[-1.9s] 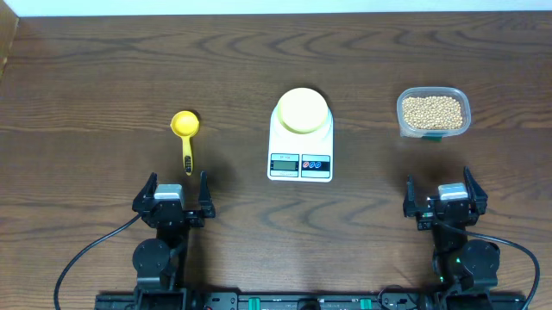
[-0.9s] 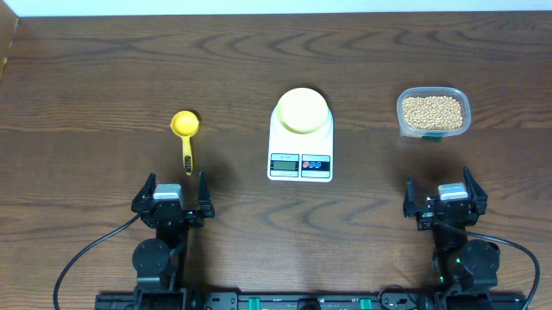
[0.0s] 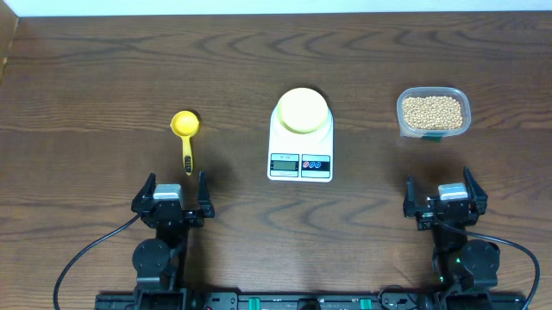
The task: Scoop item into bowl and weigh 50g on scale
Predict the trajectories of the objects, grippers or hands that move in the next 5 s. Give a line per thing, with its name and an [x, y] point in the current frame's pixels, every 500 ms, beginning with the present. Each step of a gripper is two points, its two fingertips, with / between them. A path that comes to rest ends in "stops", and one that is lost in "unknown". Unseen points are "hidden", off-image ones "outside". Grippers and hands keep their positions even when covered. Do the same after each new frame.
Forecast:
robot's left gripper: [156, 174]/[201, 174] [156, 174]/[201, 174] [156, 174]/[201, 174] [155, 174]/[200, 174] [149, 173]/[196, 170] [143, 158]/[192, 155] [145, 129]/[194, 127] [153, 105]/[200, 101] [141, 107]/[177, 101] [165, 122]/[187, 119] [172, 126]/[184, 124]

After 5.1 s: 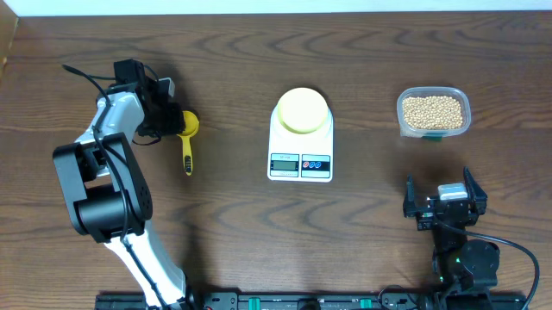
yellow measuring scoop: [185, 136] [194, 127] [198, 96] [207, 79] [219, 65] [234, 58] [258, 52] [280, 52] [300, 62] [320, 77] [330, 84]
robot's left gripper: [173, 125]/[183, 124] [184, 116]/[185, 116] [172, 80]/[173, 79] [190, 79]/[191, 78] [207, 66]/[208, 64] [219, 67]/[219, 65] [242, 56]/[243, 55] [277, 55]/[277, 54] [282, 73]/[282, 71] [309, 87]/[309, 86] [316, 91]/[316, 89]
robot's right gripper: [410, 176]/[461, 170] [410, 176]/[461, 170] [410, 176]/[461, 170] [410, 176]/[461, 170] [410, 176]/[461, 170] [410, 176]/[461, 170] [387, 178]/[433, 162] [354, 113]/[385, 92] [336, 85]/[352, 77] [330, 89]/[338, 89] [334, 89]/[338, 90]

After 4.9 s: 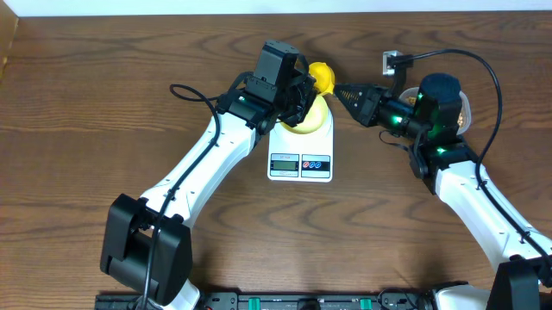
yellow measuring scoop: [330, 84] [329, 84] [330, 85] [335, 84] [356, 80] [398, 68] [400, 68] stops
robot's left gripper: [316, 91]/[316, 89] [314, 90]/[315, 89] [304, 101]/[315, 77] [274, 62]/[284, 42] [240, 59]/[258, 47] [234, 118]/[265, 115] [295, 151]/[324, 160] [321, 159]/[324, 161] [317, 162]/[318, 162] [314, 158]/[315, 159] [311, 160]/[312, 161]
robot's right gripper: [335, 89]/[339, 89] [333, 91]/[333, 91] [336, 92]/[336, 92] [340, 90]/[340, 90] [361, 84]/[361, 84] [401, 72]/[401, 72] [402, 70]/[402, 70] [404, 71]/[404, 71] stops

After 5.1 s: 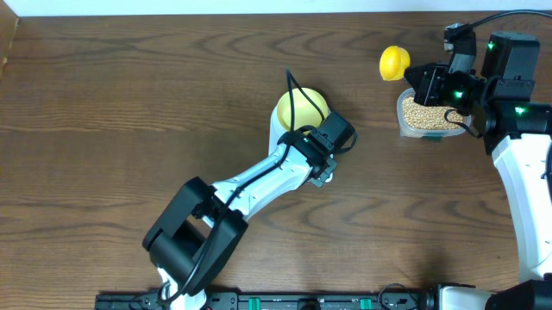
yellow measuring scoop: [404, 70] [404, 70] [404, 70] [404, 70] [404, 70] [404, 70] [404, 68] [405, 68] [408, 61] stops
robot's left gripper: [310, 162]/[311, 163] [309, 160]/[310, 161] [308, 160]/[309, 160] [305, 164]/[306, 165] [306, 162]/[307, 163] [306, 162]/[307, 163] [308, 155]/[309, 156] [299, 129]/[300, 130] [237, 86]/[239, 87] [235, 86]/[239, 87] [221, 95]/[263, 107]
robot's right gripper: [406, 73]/[406, 73] [406, 73]/[406, 73] [406, 73]/[406, 73] [406, 73]/[406, 73] [406, 73]/[406, 73] [406, 73]/[406, 73] [407, 72]/[407, 72] [407, 70]/[407, 70] [410, 63]/[410, 63] stops

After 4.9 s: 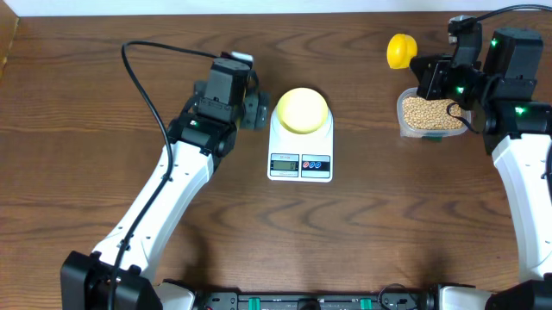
yellow measuring scoop: [411, 59] [411, 63] [411, 67] [417, 71] [452, 68] [470, 80] [483, 102] [476, 90] [470, 80] [452, 84] [447, 102]
robot's left gripper: [215, 90]/[258, 100] [223, 130]/[257, 155] [204, 128]/[241, 156] stops
robot's right gripper: [412, 62]/[412, 62] [413, 67]/[413, 67] [413, 71]/[413, 71] [418, 75]/[418, 75] [470, 59]/[470, 59] [470, 85]/[470, 85] [486, 102]/[486, 102] [470, 90]/[470, 90] [473, 75]/[473, 75] [452, 81]/[452, 81] [445, 100]/[445, 100]

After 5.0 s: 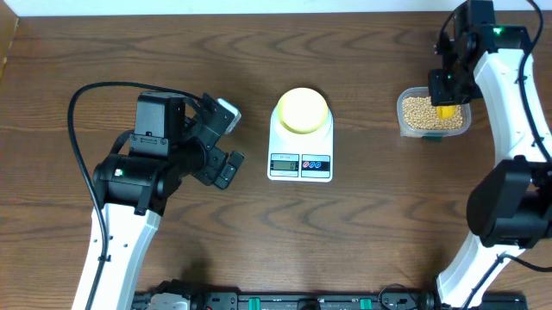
yellow measuring scoop: [447, 102] [458, 103] [447, 106] [442, 106] [442, 106] [451, 106] [460, 106] [464, 104] [457, 105] [433, 98] [388, 98]
robot's right gripper: [445, 100]/[445, 100] [455, 101]/[455, 101] [438, 105]/[438, 105] [433, 106]/[433, 106] [429, 105]/[429, 105] [438, 105]/[438, 105] [463, 106]/[463, 106] [475, 103]/[475, 103] [472, 104]/[472, 104] [447, 98]/[447, 98] [397, 96]/[397, 96]

